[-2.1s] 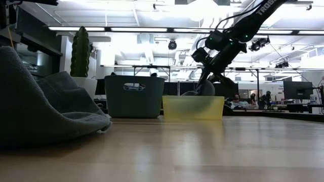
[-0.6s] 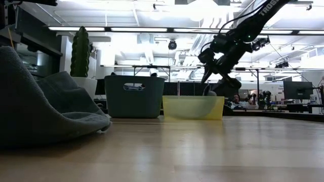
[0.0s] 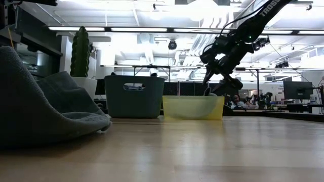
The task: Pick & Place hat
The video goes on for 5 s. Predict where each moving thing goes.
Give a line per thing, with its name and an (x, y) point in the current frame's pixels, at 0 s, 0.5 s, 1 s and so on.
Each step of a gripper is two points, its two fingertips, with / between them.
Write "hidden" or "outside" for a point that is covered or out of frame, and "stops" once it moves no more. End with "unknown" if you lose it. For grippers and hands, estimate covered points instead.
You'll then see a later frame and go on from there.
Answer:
robot's left gripper: outside outside outside outside outside outside outside outside (25, 24)/(25, 24) (25, 45)/(25, 45) (47, 61)/(38, 51)
robot's right gripper: (202, 84)/(210, 92) (209, 86)/(217, 93) (212, 77)/(217, 83) (214, 82)/(214, 82) (208, 85)/(208, 85) (207, 94)/(207, 94) (204, 91)/(204, 91) (206, 70)/(206, 70) (214, 44)/(214, 44) (223, 35)/(223, 35) (224, 30)/(224, 30)

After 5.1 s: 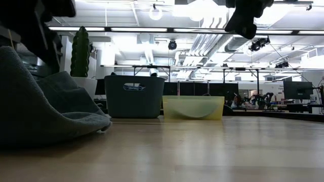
gray cap: (45, 105) (45, 105) (45, 105) (45, 105) (45, 107) (45, 110) (45, 111) (45, 111) (57, 109) (81, 103) (120, 79)
robot's left gripper: (54, 64)/(44, 50) (44, 95)/(34, 76) (32, 112)/(28, 99) (13, 119)/(9, 108) outside outside outside outside (10, 105)/(10, 105) (49, 98)/(49, 97) (109, 78)/(109, 78)
robot's right gripper: (225, 29)/(225, 29) (226, 30)/(226, 30) (228, 31)/(228, 31) (228, 32)/(228, 32) (228, 32)/(228, 32) (227, 33)/(227, 33) (227, 33)/(227, 34) (230, 34)/(230, 36) (236, 40)/(237, 42) (237, 37)/(238, 39) (249, 48)/(249, 51)

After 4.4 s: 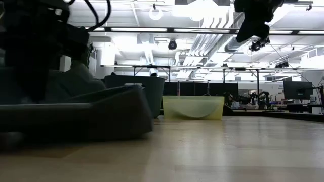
gray cap: (73, 107) (112, 84) (151, 61) (177, 42) (182, 34) (184, 27) (180, 26) (173, 30) (174, 30) (176, 31) (174, 32)
robot's left gripper: (39, 99)/(39, 99) (99, 82)/(100, 82) (138, 61)/(138, 61) (155, 46)/(155, 46) (161, 37)/(161, 37) (162, 35)/(162, 35) (168, 23)/(168, 23) (157, 25)/(157, 25) (160, 25)/(160, 25) (160, 27)/(160, 27) (159, 29)/(159, 29)
robot's right gripper: (236, 40)/(237, 42) (248, 46)/(249, 48) (247, 51)/(248, 53) (247, 51)/(248, 54) (247, 51)/(248, 54) (247, 51)/(248, 54) (247, 51)/(248, 54) (236, 35)/(237, 38) (232, 22)/(232, 28) (227, 14)/(227, 31) (207, 18)/(210, 37)

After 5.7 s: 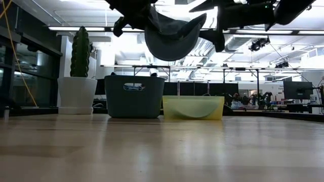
gray cap: (173, 34) (173, 34) (176, 30) (177, 29) (177, 30) (176, 31) (176, 31) (176, 32) (178, 36) (185, 42) (191, 48)
robot's left gripper: (158, 30)/(158, 30) (158, 30)/(158, 30) (162, 24)/(162, 24) (163, 24)/(163, 24) (163, 25)/(163, 25) (163, 25)/(163, 25) (163, 24)/(164, 24) (161, 28)/(167, 24) (146, 31)/(158, 26) (130, 32)/(141, 26) (125, 32)/(136, 25)
robot's right gripper: (189, 11)/(190, 31) (188, 15)/(191, 34) (189, 19)/(192, 39) (188, 21)/(192, 39) (189, 26)/(191, 37) (190, 31)/(190, 32) (189, 30)/(189, 31) (189, 31)/(189, 31) (191, 40)/(191, 40) (197, 49)/(197, 50) (201, 50)/(201, 51)

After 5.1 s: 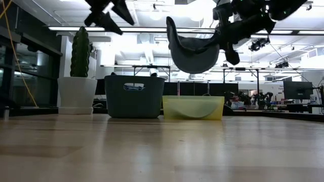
gray cap: (192, 50) (193, 58) (194, 66) (194, 77) (193, 89) (192, 97) (193, 100) stops
robot's left gripper: (124, 32)/(135, 24) (119, 35)/(127, 21) (118, 18)/outside (103, 23)/(103, 3) (103, 24)/(102, 4) (103, 25)/(102, 5) (103, 25)/(102, 4) (103, 25)/(102, 4) (103, 27)/(103, 6) stops
robot's right gripper: (201, 48)/(201, 48) (211, 52)/(211, 52) (202, 64)/(203, 64) (201, 73)/(201, 73) (197, 86)/(197, 86) (198, 89)/(199, 90) (196, 89)/(203, 95) (202, 81)/(210, 88) (210, 73)/(212, 75) (196, 73)/(196, 73) (195, 85)/(195, 85)

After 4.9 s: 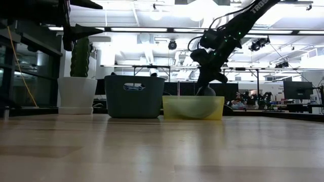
robot's left gripper: (103, 28)/(103, 7) (102, 26)/(102, 5) (93, 31)/(92, 17) (92, 43)/(92, 37) (87, 48)/(87, 48) (78, 35)/(78, 35) (83, 46)/(83, 46) stops
robot's right gripper: (196, 86)/(196, 86) (196, 65)/(196, 65) (226, 46)/(226, 46) (239, 27)/(239, 27) (240, 10)/(240, 10) (237, 2)/(237, 3) (233, 12)/(233, 12) (244, 24)/(244, 24) (250, 28)/(250, 28) (261, 44)/(261, 44) (268, 43)/(268, 43)

